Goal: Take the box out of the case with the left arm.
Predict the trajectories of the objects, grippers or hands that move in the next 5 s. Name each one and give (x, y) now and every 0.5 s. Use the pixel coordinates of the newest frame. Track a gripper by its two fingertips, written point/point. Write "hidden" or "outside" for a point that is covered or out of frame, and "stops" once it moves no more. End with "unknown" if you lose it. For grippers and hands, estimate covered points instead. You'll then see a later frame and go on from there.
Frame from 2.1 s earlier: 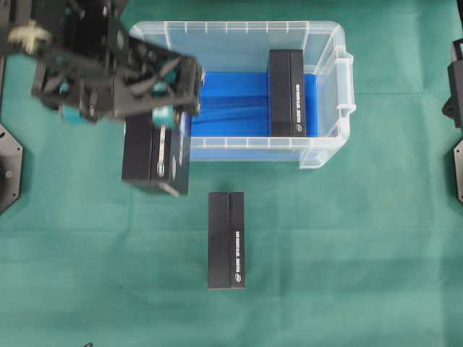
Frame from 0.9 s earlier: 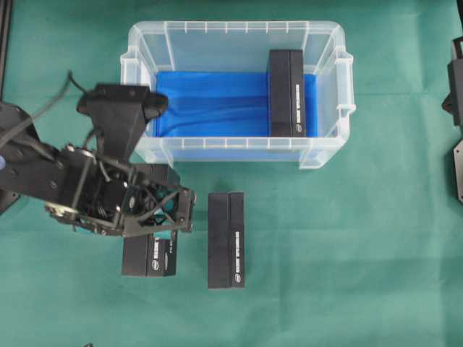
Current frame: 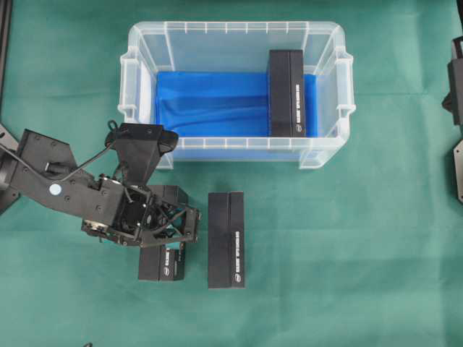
left gripper: (133, 237)/(181, 241) (127, 239)/(185, 244) (117, 239)/(179, 243) (86, 223)/(157, 225) (61, 212)/(135, 214) (25, 205)/(96, 208) (0, 198)/(62, 201) (13, 151)/(62, 152) (25, 104)/(61, 104) (39, 83)/(73, 81) (88, 82)/(127, 82)

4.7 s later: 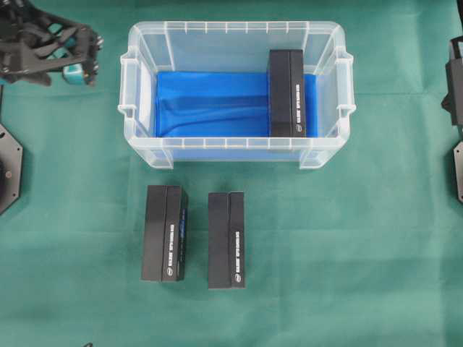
left gripper: (45, 82)/(81, 80) (119, 83)/(160, 83) (194, 84)/(239, 85) (255, 84)/(304, 88) (268, 84)/(317, 89) (272, 84)/(320, 89) (270, 83)/(317, 88) (267, 84)/(315, 89) (267, 85)/(315, 89) (265, 87)/(312, 89) (263, 91)/(309, 94)

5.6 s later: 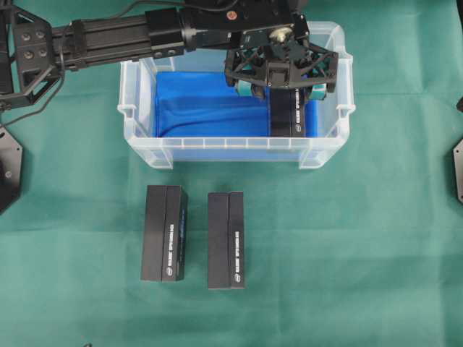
black camera box: (287, 97) (283, 97) (281, 96) (286, 85) (291, 67) (291, 57) (290, 55) (290, 55) (290, 55) (292, 83) (294, 112)
left gripper: (262, 98)/(307, 100) (261, 100)/(301, 102) (262, 100)/(300, 100) (265, 83)/(307, 83) (266, 58)/(315, 58) (264, 45)/(316, 46) (263, 43)/(315, 44) (263, 43)/(315, 43) (263, 43)/(315, 43) (265, 71)/(318, 73) (266, 100)/(320, 103)

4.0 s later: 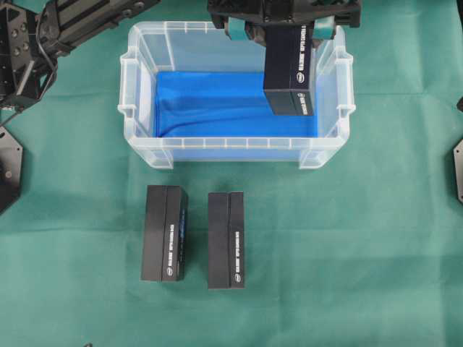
black camera box: (290, 55) (292, 83) (294, 112) (297, 140) (289, 168) (282, 196) (276, 218) (272, 222) (271, 228) (274, 234) (275, 236)
left gripper: (263, 43)/(315, 43) (265, 71)/(318, 73) (266, 100)/(320, 103) (268, 129)/(323, 132) (261, 164)/(315, 168) (253, 200)/(306, 203) (246, 229)/(298, 232) (245, 231)/(292, 234) (243, 234)/(290, 237) (240, 239)/(295, 242) (239, 237)/(297, 241)

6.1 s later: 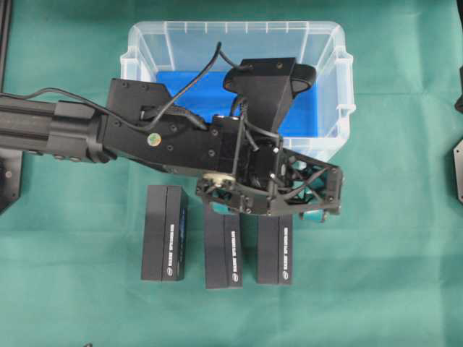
left gripper: (239, 210)/(302, 216) (190, 213)/(257, 220) (94, 228)/(165, 236) (61, 223)/(132, 228) (29, 217)/(98, 221) (30, 156)/(84, 157) (41, 96)/(77, 96) (43, 83)/(75, 83) (42, 81)/(74, 80) stops

